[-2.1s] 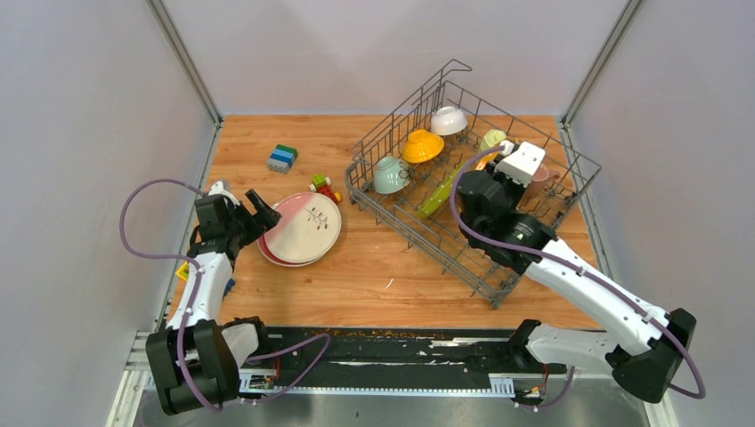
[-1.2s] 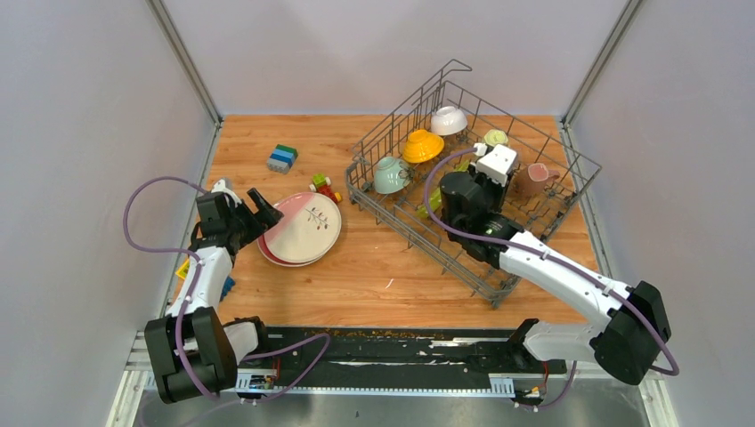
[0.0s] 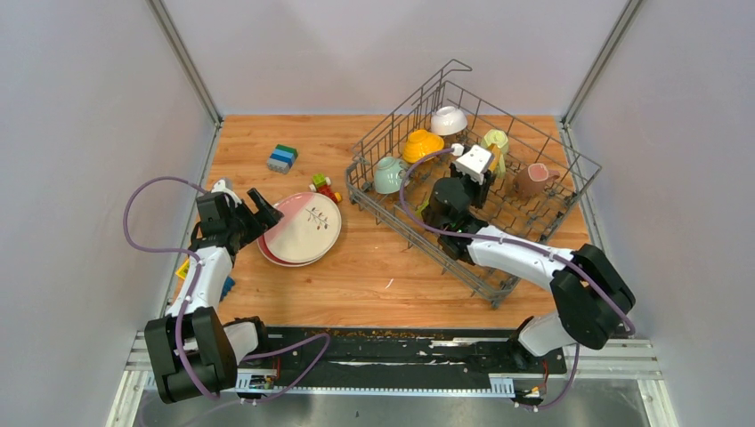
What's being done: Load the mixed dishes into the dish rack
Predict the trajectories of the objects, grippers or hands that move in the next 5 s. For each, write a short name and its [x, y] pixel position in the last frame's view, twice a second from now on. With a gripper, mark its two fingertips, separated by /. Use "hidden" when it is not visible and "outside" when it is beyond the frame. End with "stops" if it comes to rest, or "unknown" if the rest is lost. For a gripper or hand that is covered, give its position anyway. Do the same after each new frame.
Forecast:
robot's right gripper: [486, 171]/[492, 175] [474, 171]/[480, 174] [461, 172]/[479, 181] [464, 165]/[485, 176] [501, 154]/[523, 168] [491, 139]/[531, 155] [474, 116]/[519, 120] [478, 166]/[504, 178] [454, 187]/[470, 193] [447, 203]/[464, 206] [399, 213]/[413, 200]

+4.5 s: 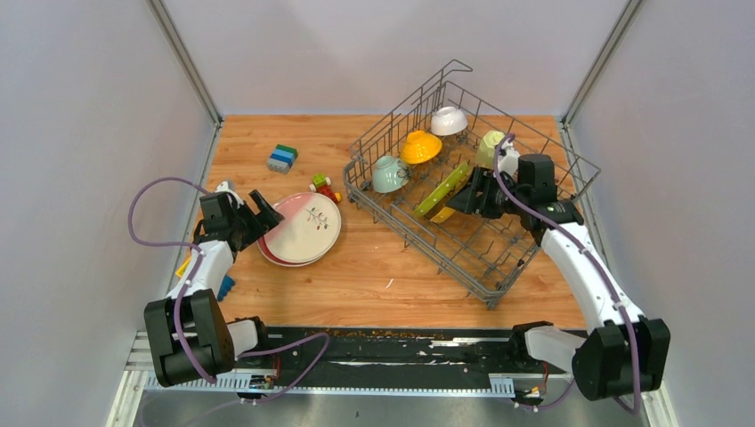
robot's left gripper: [259, 234]/[281, 217] [246, 236]/[270, 217] [245, 238]/[266, 221] [252, 228]/[271, 213] [263, 226]/[281, 212] [266, 223]/[282, 211] [266, 225]/[280, 214] [267, 226]/[279, 218] [272, 227]/[281, 221] [272, 223]/[276, 220] [271, 219]/[274, 217]
robot's right gripper: [447, 203]/[464, 205] [397, 213]/[411, 200] [329, 221]/[349, 211] [318, 227]/[343, 221] [319, 223]/[342, 223] [321, 221]/[342, 225] [328, 223]/[352, 225] [332, 229]/[354, 233] [331, 227]/[350, 233] [329, 223]/[341, 226] [327, 227]/[336, 228]

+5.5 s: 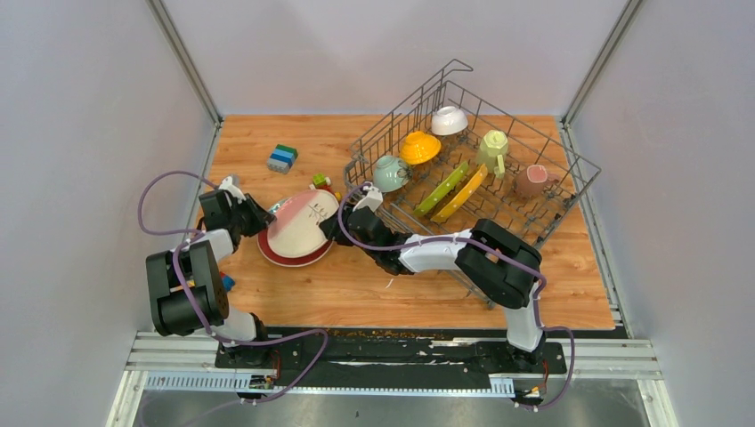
pink and cream plate: [303, 223] [308, 224] [318, 216] [345, 195] [431, 153] [495, 157] [515, 169] [520, 178] [506, 185] [498, 213] [502, 212]
robot's left gripper: [273, 219]/[276, 217] [281, 224]/[283, 222] [269, 224]/[286, 213] [246, 224]/[269, 207] stops
robot's right gripper: [320, 225]/[329, 227] [315, 225]/[318, 226] [323, 222]/[326, 222] [348, 197]/[352, 196] [439, 160]/[444, 161] [506, 171]/[510, 173] [528, 182]/[533, 185] [525, 185]/[530, 188] [507, 185]/[512, 187] [499, 224]/[503, 228] [507, 211]/[511, 215]

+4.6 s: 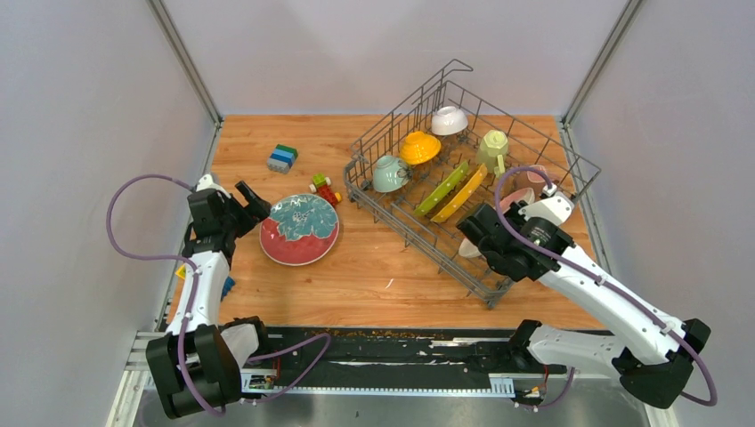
pink and cream plate: [497, 223] [505, 208] [504, 198] [494, 195] [483, 200] [471, 206] stops
robot's right gripper: [503, 223]/[507, 227] [506, 208]/[509, 211] [505, 199]/[509, 202] [502, 187]/[506, 190] [486, 195]/[490, 198] [481, 191]/[487, 196] [491, 178]/[506, 191] [463, 167]/[481, 175] [350, 205]/[369, 198] [310, 239]/[331, 229] [320, 237]/[345, 234]

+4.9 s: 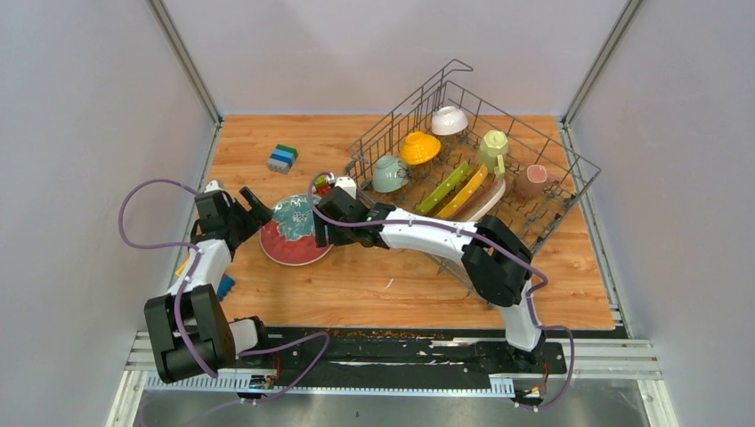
robot's left gripper: [249, 231]/[271, 212] [257, 229]/[276, 212] [261, 228]/[277, 215] [261, 228]/[273, 218] [260, 231]/[279, 216] [263, 225]/[281, 212] [274, 229]/[288, 218] [275, 225]/[284, 219] stops
robot's right gripper: [319, 238]/[343, 234] [326, 229]/[346, 230] [328, 225]/[340, 226] [336, 224]/[339, 225] [343, 230]/[345, 230] [348, 230]/[351, 230] [348, 230]/[351, 230] [345, 230]/[350, 231] [340, 226]/[351, 229] [335, 220]/[346, 223] [331, 222]/[342, 225]

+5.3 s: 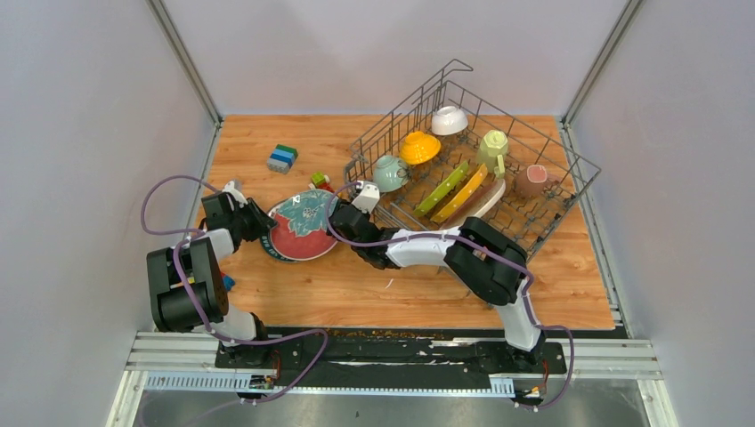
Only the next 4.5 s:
red plate with teal flower: [304, 225] [300, 222] [300, 222] [301, 225] [303, 229] [302, 227] [300, 223] [307, 227] [317, 234] [362, 205]
white plate with dark green rim: [297, 229] [295, 228] [295, 228] [295, 228] [295, 229] [295, 230] [296, 231] [298, 242] [300, 257] [300, 258]
robot's left gripper: [274, 226]/[279, 223] [272, 225]/[276, 223] [272, 225]/[275, 223] [272, 223]/[274, 222] [272, 222]/[274, 221] [271, 223]/[272, 222] [272, 225]/[277, 222] [271, 223]/[288, 213] [254, 220]/[278, 207] [249, 223]/[273, 208]
robot's right gripper: [329, 221]/[341, 223] [325, 218]/[336, 219] [326, 220]/[336, 220] [324, 230]/[335, 229] [321, 238]/[333, 238] [322, 230]/[327, 231] [322, 220]/[324, 220] [324, 227]/[327, 226] [338, 228]/[341, 227] [383, 203]/[386, 202]

